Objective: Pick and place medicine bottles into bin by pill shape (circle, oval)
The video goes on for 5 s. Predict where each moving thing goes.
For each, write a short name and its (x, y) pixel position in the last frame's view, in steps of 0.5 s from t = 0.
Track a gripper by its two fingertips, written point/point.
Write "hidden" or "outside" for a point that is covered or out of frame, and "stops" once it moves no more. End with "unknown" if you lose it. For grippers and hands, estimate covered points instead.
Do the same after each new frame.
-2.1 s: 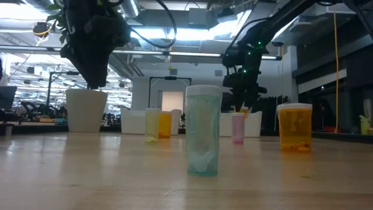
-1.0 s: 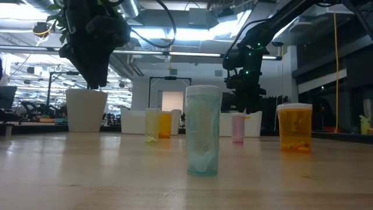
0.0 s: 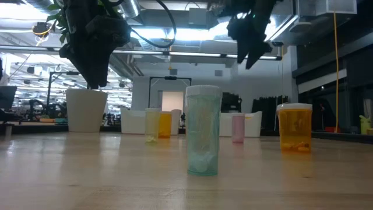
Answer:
orange pill bottle with white cap: (295, 128) (295, 128) (295, 128) (295, 128) (295, 128) (295, 128) (295, 128) (298, 132) (299, 136) stops
robot's right gripper: (241, 64)/(249, 69) (270, 44)/(276, 54) (325, 34)/(341, 54) (334, 22)/(354, 45) (290, 34)/(315, 56) (275, 64)/(304, 78) (284, 89)/(317, 95) (278, 108)/(311, 114) (275, 104)/(296, 109) (303, 108)/(283, 108) (304, 127)/(277, 126)

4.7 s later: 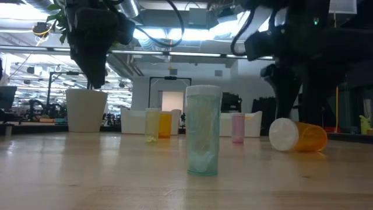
orange pill bottle with white cap: (298, 136) (299, 136) (299, 136) (301, 129) (293, 107) (285, 85) (283, 97) (283, 119) (280, 125) stops
robot's left gripper: (99, 89)/(102, 86) (102, 88)/(105, 86) (102, 88)/(105, 86) (103, 88)/(106, 86) (103, 88)/(106, 86) (105, 88)/(108, 86) stops
robot's right gripper: (309, 121)/(284, 119) (303, 136)/(272, 133) (294, 150)/(272, 145) (275, 132)/(270, 133) (251, 13)/(261, 24) (267, 40)/(277, 51) (272, 89)/(284, 97) (268, 107)/(281, 113) (266, 113)/(281, 119) stops

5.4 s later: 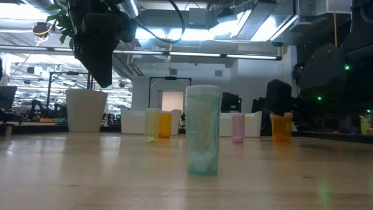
orange pill bottle with white cap: (282, 127) (282, 127) (282, 127) (282, 127) (282, 127) (282, 127) (282, 127) (282, 127) (264, 106) (234, 71) (228, 93)
robot's right gripper: (264, 109)/(283, 117) (263, 80)/(282, 93) (256, 57)/(271, 72) (281, 66)/(303, 74) (275, 94)/(298, 98) (269, 110)/(291, 112) (269, 121)/(291, 121) (269, 121)/(290, 122) (270, 119)/(284, 119) (231, 64)/(242, 69) (225, 87)/(234, 90)

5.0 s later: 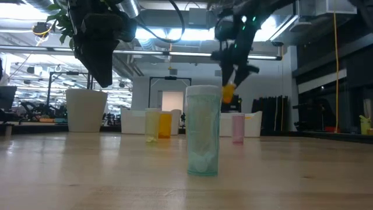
orange pill bottle with white cap: (228, 93) (233, 116) hidden hidden hidden hidden hidden hidden hidden hidden hidden
robot's left gripper: (106, 88)/(110, 86) (109, 87)/(113, 86) (109, 87)/(112, 86) (109, 87)/(112, 86) (109, 87)/(113, 86) (108, 87)/(113, 86) (111, 87)/(116, 85) (114, 86)/(119, 84) (121, 88)/(130, 86) (136, 109)/(143, 107) (151, 124)/(158, 124)
robot's right gripper: (225, 87)/(234, 90) (229, 113)/(238, 114) (230, 120)/(239, 120) (229, 119)/(240, 120) (225, 92)/(236, 94) (238, 76)/(245, 79) (273, 71)/(279, 76) (269, 72)/(278, 84) (269, 69)/(277, 82) (264, 66)/(273, 80) (264, 66)/(272, 80)

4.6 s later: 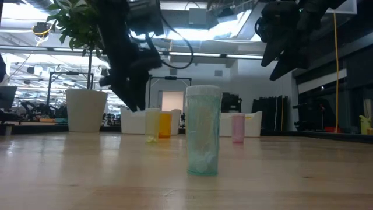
orange pill bottle with white cap: (164, 125) (165, 125) (175, 125) (178, 125) (179, 125) hidden hidden (214, 126) stops
robot's left gripper: (136, 112)/(143, 111) (152, 129)/(159, 129) (175, 131)/(182, 130) (161, 133)/(167, 133) (156, 126)/(163, 128) (173, 121)/(180, 121) (192, 123)/(199, 122) (201, 117)/(208, 116) (142, 86)/(148, 86) (104, 58)/(110, 59) (99, 52)/(104, 51)
robot's right gripper: (264, 66)/(273, 80) (264, 66)/(272, 80) (264, 66)/(272, 80) (264, 66)/(272, 80) (264, 66)/(272, 80) (263, 65)/(271, 79) (262, 65)/(270, 79) (262, 65)/(271, 79) (242, 52)/(251, 67) (233, 52)/(247, 67) (215, 57)/(231, 71)

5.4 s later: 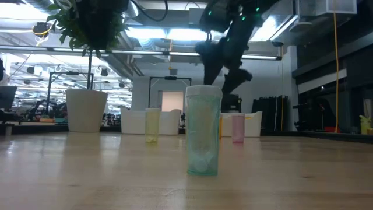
orange pill bottle with white cap: (214, 126) (214, 126) (214, 126) (216, 124) (218, 121) (227, 85) (218, 103) (218, 109) (219, 116) stops
robot's right gripper: (205, 91)/(222, 99) (208, 113)/(225, 116) (205, 116)/(221, 119) (207, 118)/(222, 121) (212, 115)/(221, 116) (223, 78)/(231, 80) (213, 99)/(221, 101) (211, 111)/(219, 112) (212, 112)/(221, 113) (212, 111)/(220, 113) (215, 113)/(224, 115)

